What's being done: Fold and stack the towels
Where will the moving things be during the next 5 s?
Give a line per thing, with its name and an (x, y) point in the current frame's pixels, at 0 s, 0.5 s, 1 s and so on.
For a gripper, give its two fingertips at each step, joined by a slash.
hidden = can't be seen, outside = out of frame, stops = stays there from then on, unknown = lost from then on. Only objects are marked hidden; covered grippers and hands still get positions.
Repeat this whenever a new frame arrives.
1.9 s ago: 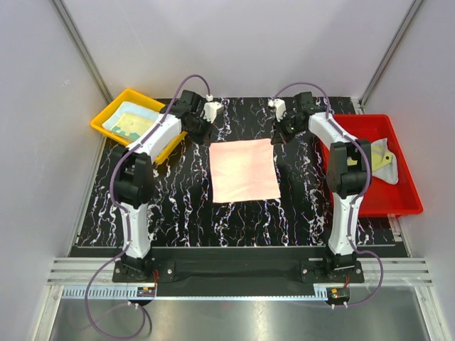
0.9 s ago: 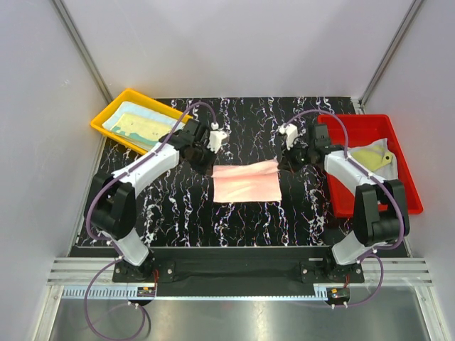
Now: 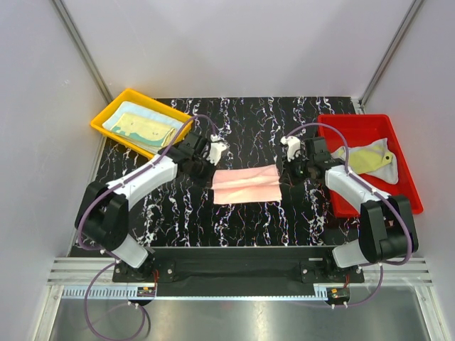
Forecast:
pink towel: (246, 185) (247, 186) (247, 186) (247, 186) (247, 186) (248, 187) (249, 187) (250, 186) (251, 186) (224, 181) (190, 163)
robot's left gripper: (212, 186)/(212, 186) (210, 196)/(213, 199) (218, 189)/(224, 192) (220, 197)/(226, 199) (218, 175)/(225, 175) (211, 169)/(220, 169) (213, 194)/(223, 193) (216, 190)/(224, 188) (223, 188)/(223, 188) (204, 178)/(204, 178) (166, 152)/(166, 152)
robot's right gripper: (280, 180)/(280, 180) (280, 187)/(283, 186) (274, 180)/(274, 180) (276, 192)/(276, 192) (257, 181)/(257, 181) (260, 188)/(260, 188) (261, 174)/(261, 174) (263, 175)/(263, 175) (264, 176)/(264, 176) (265, 174)/(265, 174) (264, 166)/(264, 166)

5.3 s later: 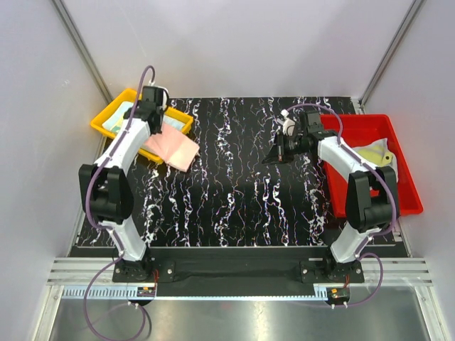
pink towel: (171, 146) (155, 137) (139, 127) (133, 126) stops
grey and yellow towel: (370, 161) (370, 161) (370, 161) (365, 161) (361, 161) (344, 152) (303, 125) (267, 123) (264, 183) (267, 182) (269, 181)
robot's left gripper: (148, 130)/(148, 130) (124, 108)/(124, 108) (106, 110)/(122, 111) (185, 123)/(200, 127) (204, 148)/(226, 157) (205, 151)/(226, 159) (200, 147)/(221, 155) (189, 144)/(211, 150) (193, 168)/(213, 172) (229, 182)/(242, 184) (245, 193)/(255, 195)
robot's right gripper: (262, 163)/(262, 163) (263, 161)/(263, 161) (266, 158)/(266, 158) (283, 139)/(286, 139) (354, 142)/(373, 157) (357, 159)/(368, 172) (362, 139)/(362, 139) (277, 123)/(277, 123) (260, 181)/(280, 183) (259, 164)/(278, 166) (264, 153)/(282, 154)

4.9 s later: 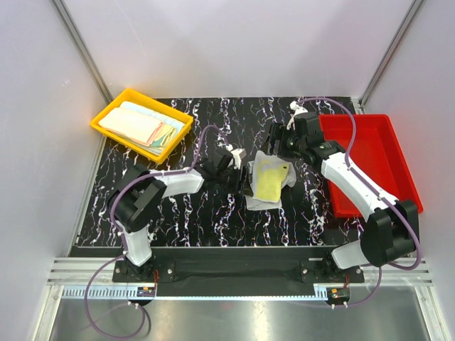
grey and yellow towel: (269, 181) (270, 181) (268, 183) (254, 186) (251, 186) (251, 186) (251, 186) (252, 184) (251, 164) (267, 168) (269, 176)
robot's left gripper: (243, 193)/(253, 194) (251, 193)/(258, 194) (254, 196)/(254, 196) (228, 191)/(229, 191) (223, 188)/(231, 189) (225, 189)/(233, 189) (227, 194)/(231, 194) (232, 186)/(232, 186) (223, 159)/(223, 159) (226, 154)/(226, 154) (222, 129)/(222, 129)
robot's right gripper: (263, 149)/(281, 150) (265, 157)/(283, 158) (268, 158)/(283, 160) (253, 147)/(259, 147) (249, 157)/(256, 156) (253, 158)/(254, 158) (253, 159)/(253, 159) (258, 154)/(258, 154) (282, 123)/(282, 123) (327, 142)/(327, 142) (302, 111)/(302, 111)

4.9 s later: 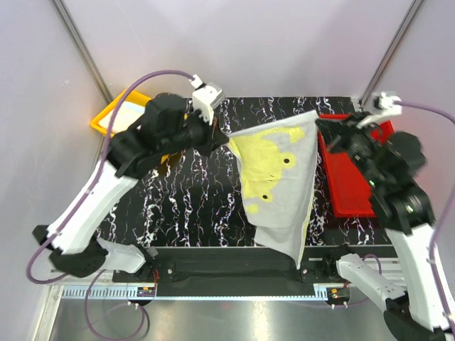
grey and yellow towel: (278, 178) (249, 170) (243, 156) (243, 166) (242, 171) (239, 172) stops
robot's left gripper: (228, 138)/(228, 138) (211, 107)/(211, 107) (210, 125)/(210, 125) (211, 141)/(211, 141) (212, 170)/(212, 170) (206, 179)/(214, 184) (202, 185)/(210, 184) (203, 189)/(211, 187) (204, 187)/(210, 186) (207, 186)/(207, 186) (206, 181)/(206, 181)
robot's right gripper: (317, 118)/(317, 118) (274, 109)/(274, 109) (269, 111)/(269, 111) (274, 131)/(274, 131) (274, 164)/(274, 164) (275, 180)/(279, 181) (265, 183)/(269, 185) (267, 185)/(267, 186) (267, 185)/(267, 185) (266, 185)/(266, 185) (267, 180)/(267, 180)

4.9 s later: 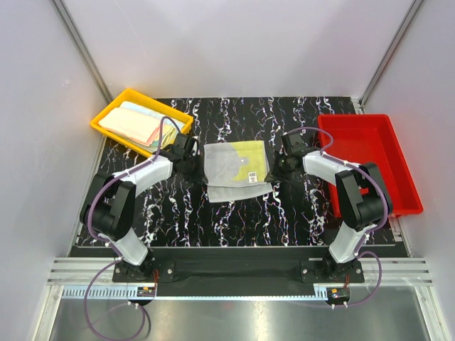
robot's left gripper: (206, 181)/(206, 181) (207, 181)/(207, 181) (207, 181)/(207, 181) (207, 181)/(207, 181) (207, 180)/(207, 180) (208, 178)/(208, 178) (216, 189)/(216, 189) (212, 202)/(212, 202) (207, 194)/(207, 194) (205, 202)/(205, 202) (205, 108)/(205, 108)
robot's right gripper: (267, 181)/(267, 181) (267, 182)/(267, 182) (267, 183)/(267, 183) (266, 182)/(266, 182) (265, 180)/(266, 180) (265, 177)/(265, 177) (271, 175)/(271, 175) (274, 190)/(274, 190) (271, 193)/(271, 193) (268, 197)/(268, 197) (257, 113)/(257, 113)

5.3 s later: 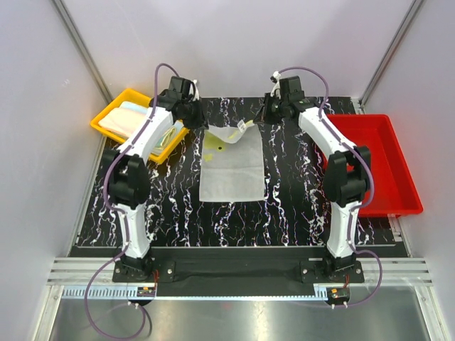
grey and yellow towel: (232, 164) (232, 170) (232, 178) (230, 181) (229, 185) (227, 188) stops
robot's left gripper: (207, 127)/(207, 127) (201, 166)/(201, 166) (202, 198)/(202, 198) (202, 192)/(202, 192) (198, 215)/(198, 215) (199, 214)/(199, 214) (199, 214)/(199, 214) (199, 214)/(199, 214) (199, 214)/(199, 214) (198, 214)/(198, 214) (200, 210)/(200, 210)
robot's right gripper: (255, 121)/(255, 121) (261, 154)/(261, 154) (266, 194)/(266, 194) (263, 187)/(263, 187) (265, 203)/(265, 203) (265, 205)/(265, 205) (261, 209)/(263, 209) (261, 208)/(264, 208) (260, 208)/(263, 208) (260, 210)/(260, 210) (261, 199)/(261, 199)

